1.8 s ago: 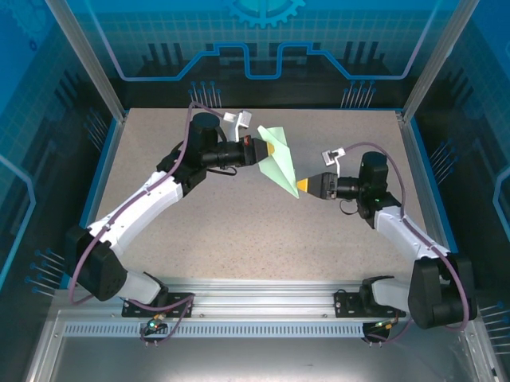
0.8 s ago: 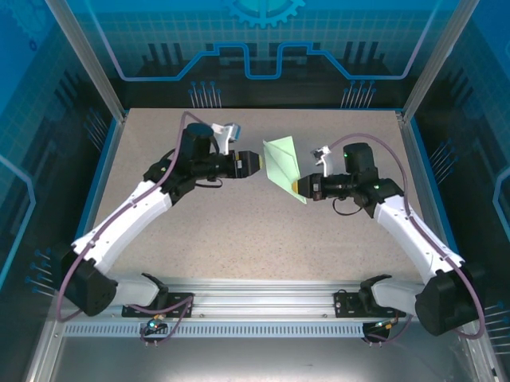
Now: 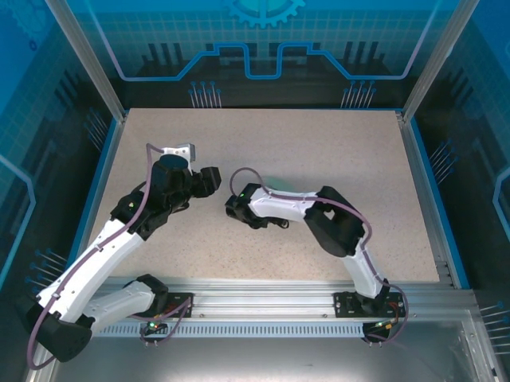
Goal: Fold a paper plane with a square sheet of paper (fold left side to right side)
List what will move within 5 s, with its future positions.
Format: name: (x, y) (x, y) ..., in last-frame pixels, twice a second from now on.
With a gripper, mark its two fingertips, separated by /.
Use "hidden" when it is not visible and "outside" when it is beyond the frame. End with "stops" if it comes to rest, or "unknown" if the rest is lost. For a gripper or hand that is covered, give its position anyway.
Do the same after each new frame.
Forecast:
light green folded paper: (280, 201) (280, 201) (281, 201) (282, 201) (282, 201) (281, 201) (282, 202) (282, 203) (284, 206) (287, 209) (286, 210)
robot's left gripper: (196, 174)/(215, 172) (197, 177)/(218, 174) (235, 195)/(252, 189) (266, 195)/(279, 190) (278, 195)/(280, 194) (276, 195)/(276, 195) (279, 194)/(280, 194) (266, 191)/(275, 190) (261, 203)/(276, 207) (284, 223)/(299, 231) (278, 225)/(291, 233)
robot's right gripper: (295, 202)/(295, 200) (280, 229)/(286, 211) (285, 219)/(310, 204) (305, 207)/(321, 212) (304, 204)/(314, 209) (298, 189)/(306, 194) (289, 192)/(294, 196) (292, 195)/(292, 195) (292, 192)/(292, 193) (296, 199)/(296, 199) (296, 201)/(296, 201)

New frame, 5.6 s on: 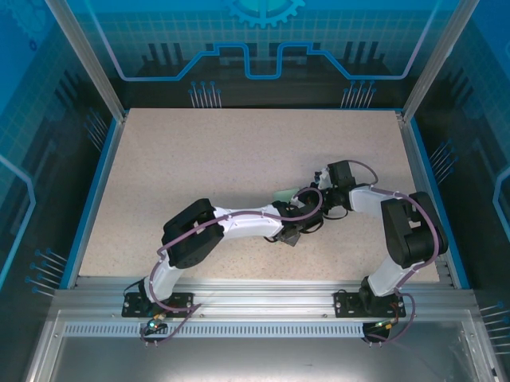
light green folded paper: (284, 211) (282, 211) (280, 210) (278, 209) (277, 209) (274, 209) (272, 207) (269, 206) (266, 205) stops
robot's left gripper: (278, 228)/(285, 232) (280, 227)/(284, 230) (275, 226)/(279, 227) (275, 226)/(279, 227) (275, 226)/(279, 226) (268, 225)/(276, 225) (269, 220)/(274, 220) (268, 217)/(268, 217) stops
robot's right gripper: (295, 201)/(298, 204) (304, 193)/(313, 200) (306, 200)/(316, 207) (286, 208)/(294, 213) (278, 204)/(284, 208) (277, 204)/(282, 208) (277, 204)/(282, 208) (274, 202)/(283, 206) (272, 194)/(287, 202) (264, 181)/(280, 192) (261, 179)/(277, 191)

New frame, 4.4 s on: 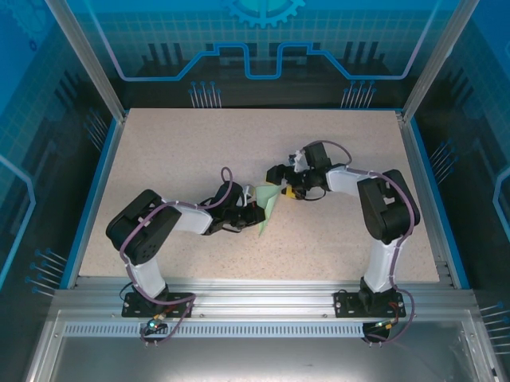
robot's left gripper: (265, 217)/(266, 217) (264, 216)/(265, 216) (265, 216)/(265, 216) (263, 216)/(264, 216) (259, 217)/(260, 216) (258, 216)/(259, 215) (258, 214)/(260, 214) (257, 216)/(258, 216) (257, 215)/(258, 215) (254, 213)/(260, 213) (255, 210)/(267, 215)
robot's right gripper: (266, 181)/(282, 192) (261, 180)/(278, 192) (257, 178)/(273, 189) (255, 180)/(273, 191) stops

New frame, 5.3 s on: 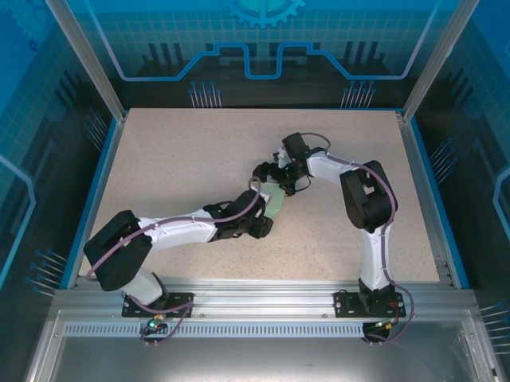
robot's right gripper: (254, 183)/(273, 193) (254, 183)/(273, 193) (254, 183)/(273, 193) (254, 183)/(273, 193) (254, 184)/(273, 193) (255, 184)/(274, 193) (268, 182)/(286, 193) (278, 196)/(287, 201) (270, 204)/(275, 207) (264, 203)/(269, 205) (264, 202)/(269, 204)

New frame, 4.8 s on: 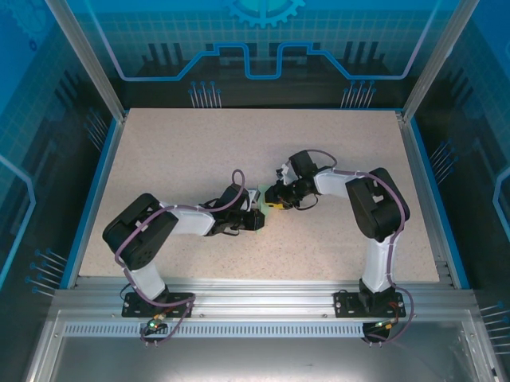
robot's left gripper: (261, 221)/(263, 221) (262, 220)/(263, 220) (263, 220)/(264, 220) (263, 220)/(264, 220) (263, 220)/(264, 220) (254, 222)/(260, 222) (260, 216)/(265, 217) (264, 222)/(268, 222) (265, 224)/(270, 224) (269, 226)/(274, 227) (274, 233)/(278, 234)

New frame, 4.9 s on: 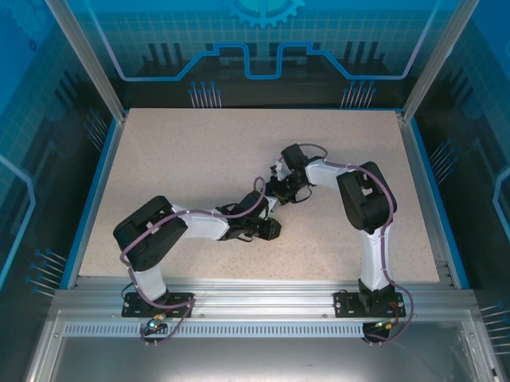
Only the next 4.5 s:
robot's left gripper: (274, 231)/(279, 232) (273, 244)/(277, 245) (257, 224)/(261, 224) (272, 222)/(278, 223) (275, 220)/(280, 221) (270, 227)/(274, 228) stops
robot's right gripper: (262, 201)/(267, 203) (262, 201)/(267, 204) (261, 201)/(267, 203) (261, 201)/(267, 203) (261, 201)/(266, 203) (261, 200)/(267, 203) (268, 188)/(272, 190) (278, 209)/(278, 209) (271, 213)/(271, 213) (269, 210)/(270, 210)

